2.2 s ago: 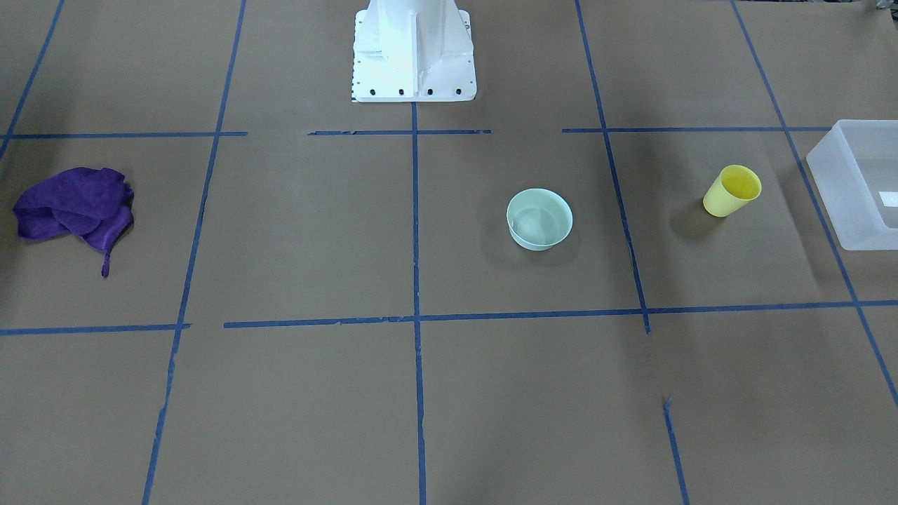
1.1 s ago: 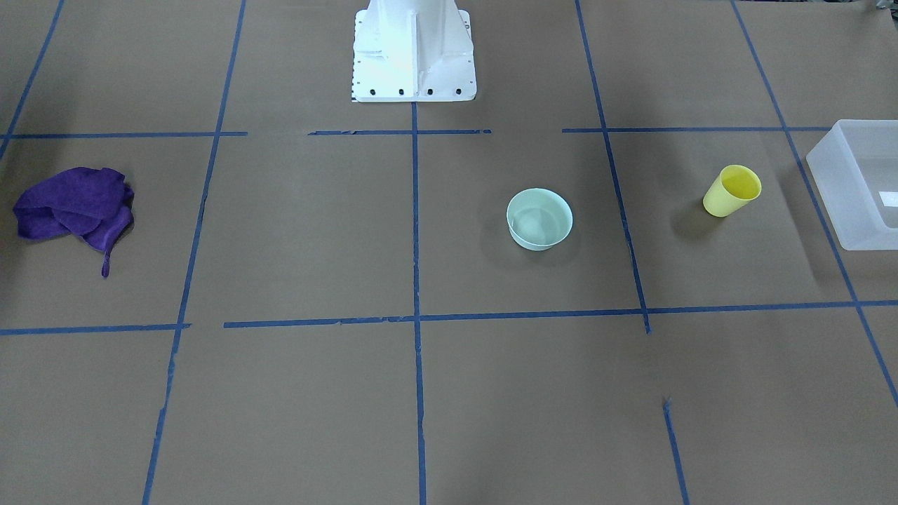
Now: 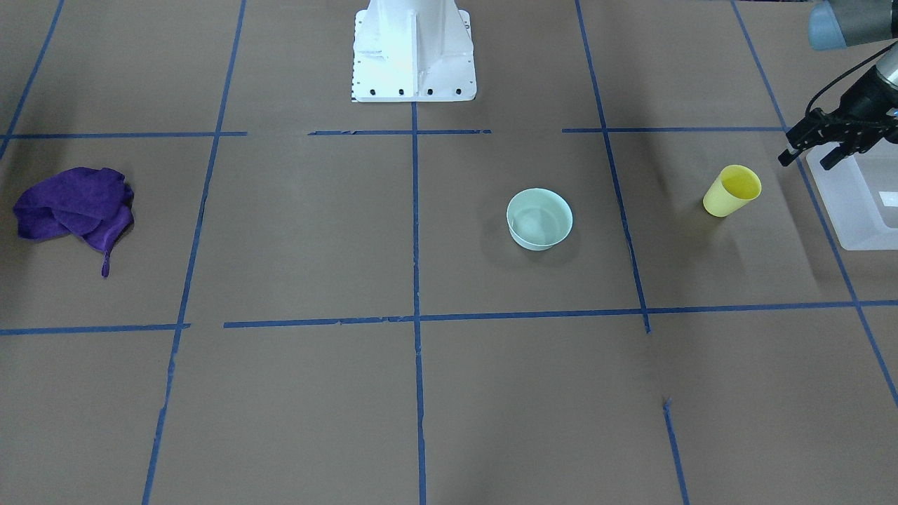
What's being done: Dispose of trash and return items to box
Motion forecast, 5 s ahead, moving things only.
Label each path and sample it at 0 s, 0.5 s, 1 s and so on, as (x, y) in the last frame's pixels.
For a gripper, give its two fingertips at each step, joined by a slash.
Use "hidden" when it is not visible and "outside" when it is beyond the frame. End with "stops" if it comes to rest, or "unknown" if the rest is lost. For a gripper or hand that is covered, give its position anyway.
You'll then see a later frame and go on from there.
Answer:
yellow cup: (731, 191) (731, 191) (731, 191) (730, 189) (725, 180) (721, 172) (764, 174) (822, 181) hidden hidden hidden
robot's left gripper: (821, 167)/(782, 164) (787, 178)/(749, 177) (774, 185)/(737, 185) (752, 189)/(738, 189) (741, 187)/(740, 186) (735, 175)/(734, 174) (776, 173)/(775, 173) (851, 183)/(849, 183) (883, 183)/(881, 183) outside outside
robot's right gripper: outside outside outside outside outside outside outside outside outside (27, 186)/outside (74, 194)/(32, 189)

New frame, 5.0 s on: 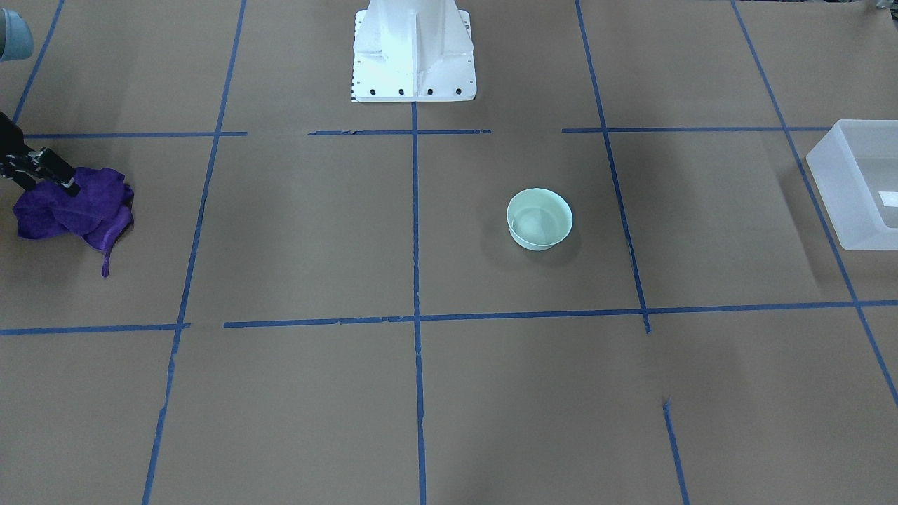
yellow cup: hidden hidden hidden hidden hidden hidden hidden hidden (887, 150) (881, 155) (871, 165)
purple cloth: (76, 208) (75, 205) (75, 202) (78, 198) (78, 194) (68, 190) (33, 184) hidden hidden hidden hidden
robot's left gripper: outside outside outside outside outside outside outside outside outside (887, 161)/(886, 161) (883, 168)/(881, 168)
robot's right gripper: (75, 194)/(34, 188) (83, 188)/(41, 182) (80, 188)/(49, 183) (74, 184)/(71, 183) (70, 174)/(67, 174) (54, 173)/(52, 173) (10, 165)/(7, 165) outside outside outside outside

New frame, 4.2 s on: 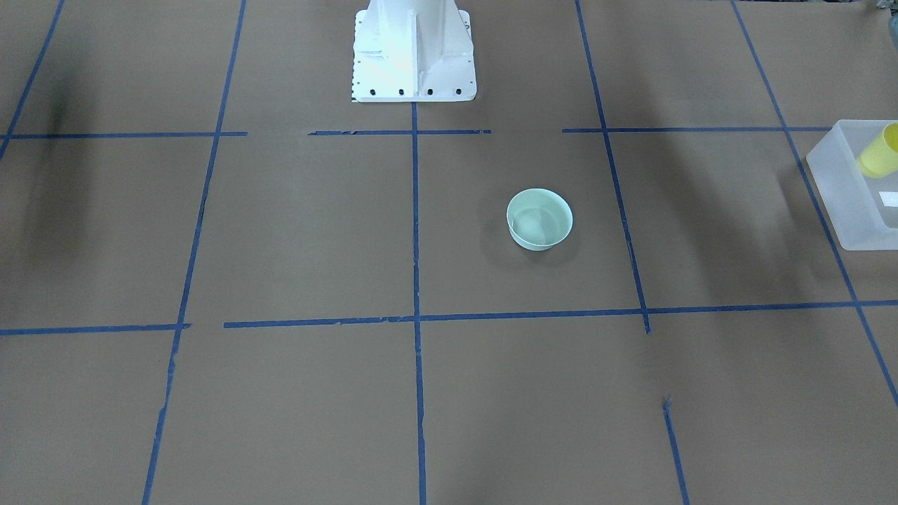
yellow cup: (887, 150) (877, 159) (867, 169) (860, 175) stops
robot's left gripper: outside (882, 165)/(881, 164) (885, 173)/(881, 172) outside/(876, 175) outside outside (840, 186)/(785, 181) (754, 187)/(705, 182) (702, 185)/(656, 180) (632, 193)/(588, 192) (602, 207)/(560, 209)

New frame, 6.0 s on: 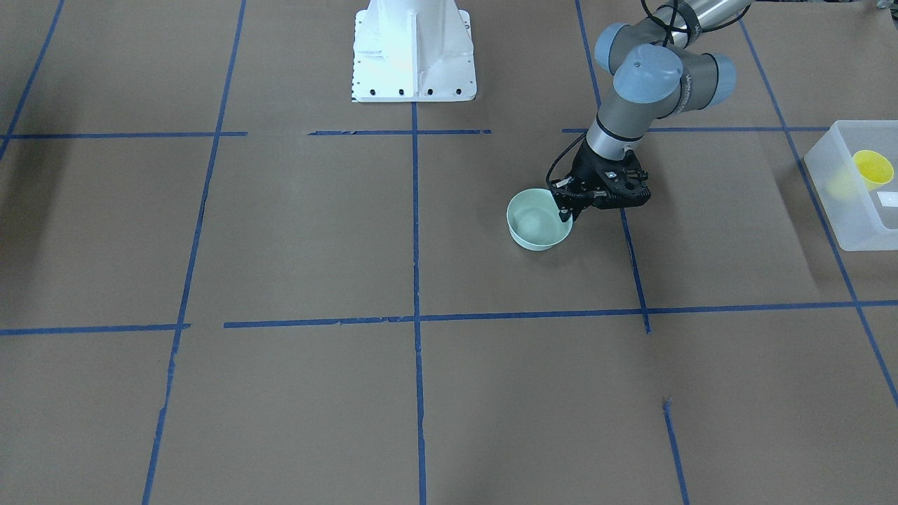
mint green bowl: (539, 219) (589, 214) (640, 209) (717, 208) (832, 217) hidden hidden hidden hidden hidden hidden
robot's left gripper: (572, 218)/(560, 219) (563, 205)/(561, 205) (636, 209)/(635, 209) (749, 212)/(748, 212) (895, 220)/(893, 219) outside outside outside outside outside outside

